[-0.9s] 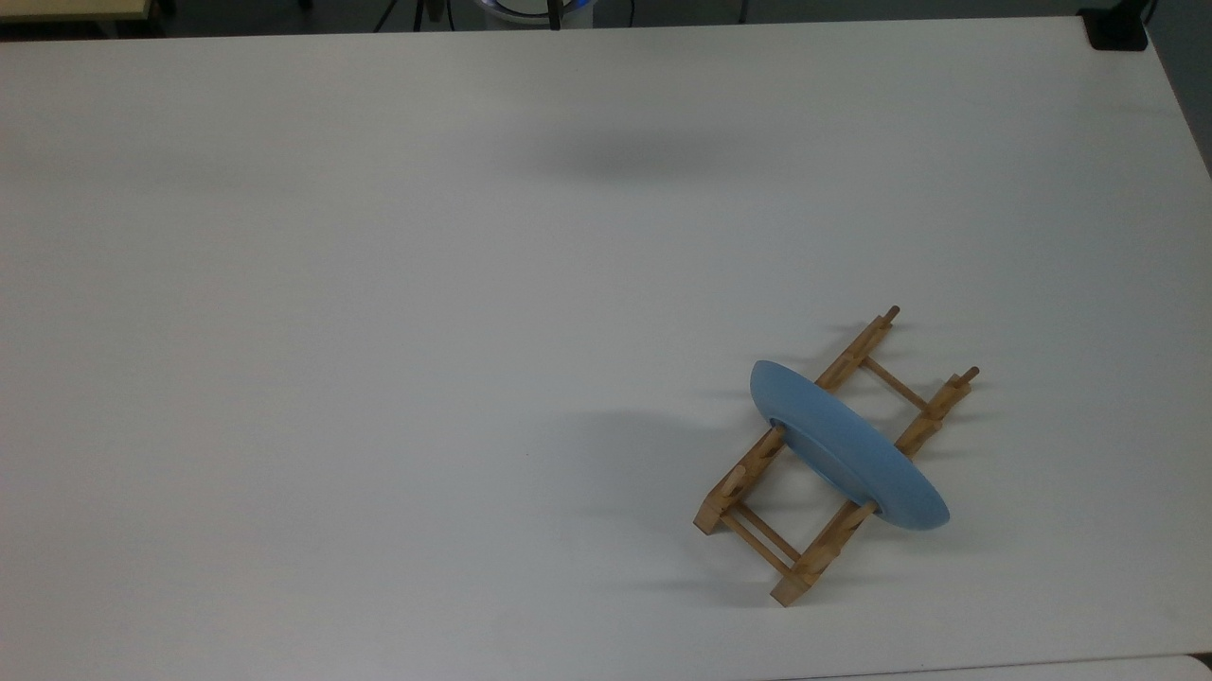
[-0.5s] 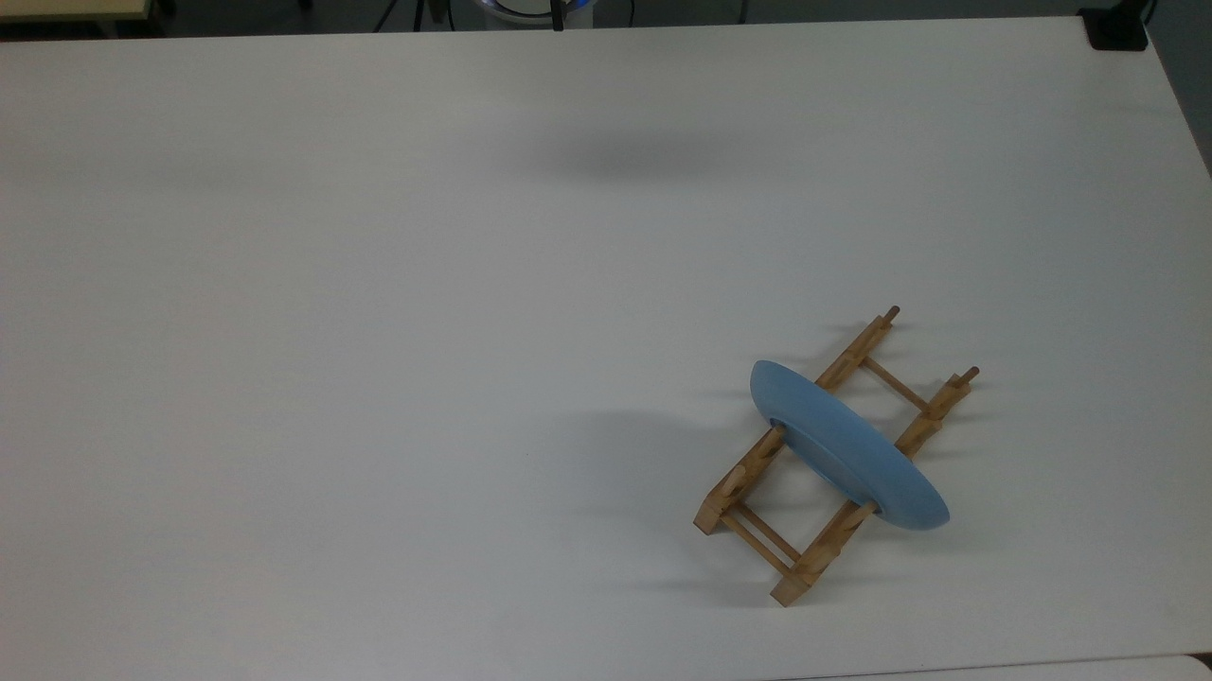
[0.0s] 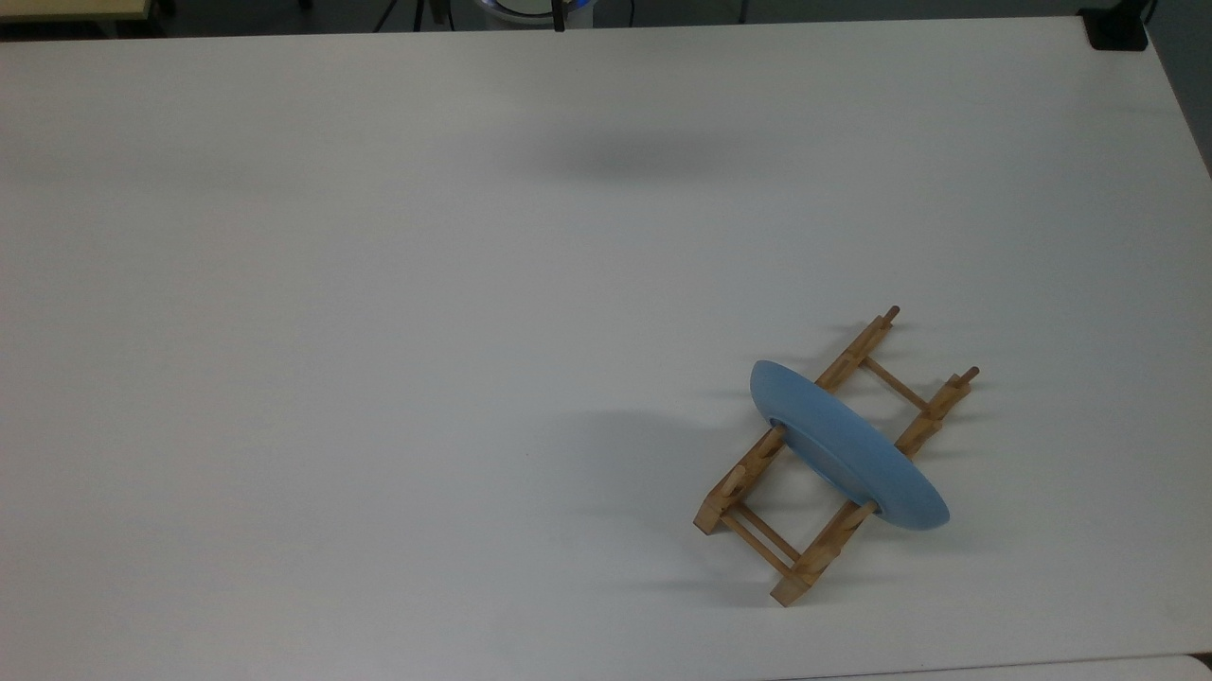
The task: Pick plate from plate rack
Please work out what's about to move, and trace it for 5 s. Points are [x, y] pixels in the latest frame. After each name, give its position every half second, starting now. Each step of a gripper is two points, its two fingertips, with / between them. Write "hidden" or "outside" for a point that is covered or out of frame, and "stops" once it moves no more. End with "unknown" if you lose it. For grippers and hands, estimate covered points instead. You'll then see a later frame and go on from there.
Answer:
blue plate: [848, 445] [848, 445] [848, 445] [848, 445] [848, 445] [848, 445] [848, 445] [868, 450] [905, 400] [840, 219] [704, 86]
gripper: [445, 18]/[555, 25] [450, 41]/[559, 26] [447, 44]/[553, 16] [535, 140]/[656, 129] [661, 272]/[775, 283] [711, 337]/[813, 354] [722, 378]/[803, 393] [774, 390]/[782, 392] [806, 345]/[815, 346] [737, 164]/[747, 165] [574, 35]/[582, 32]

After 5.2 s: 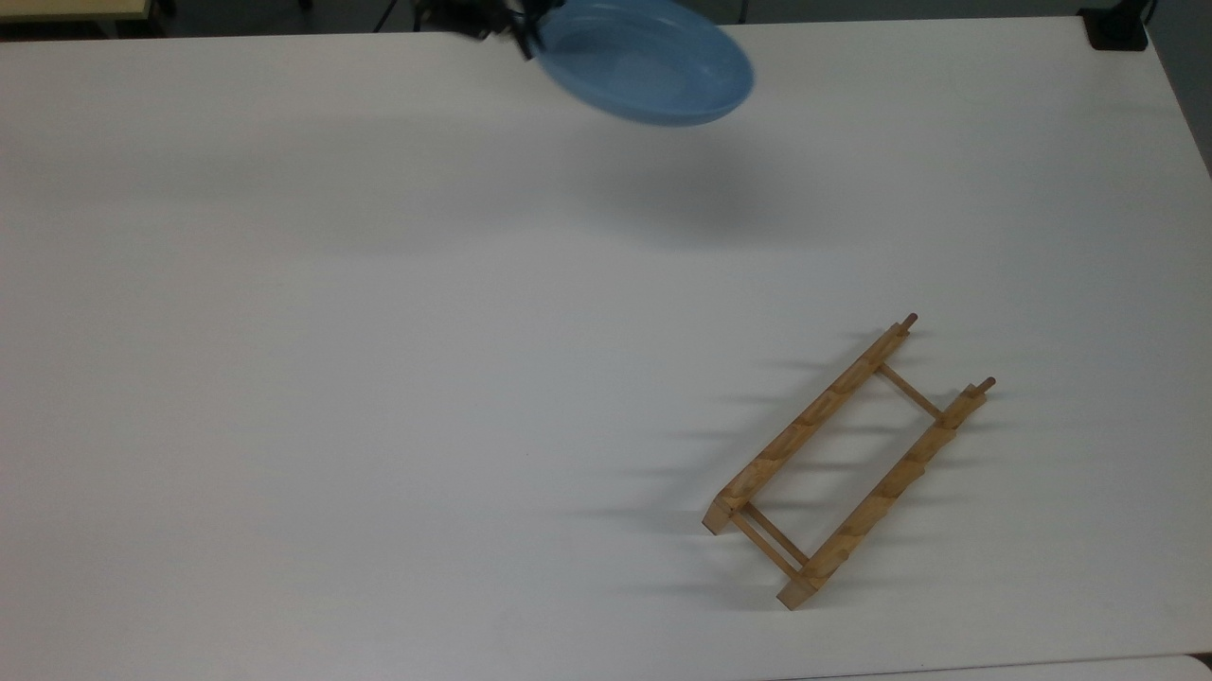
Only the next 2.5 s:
blue plate: [644, 59] [588, 187] [556, 221] [553, 231] stops
gripper: [527, 56]/[534, 53] [499, 189]/[505, 186] [471, 228]/[476, 226] [433, 245]/[476, 233] [412, 53]/[510, 41] outside

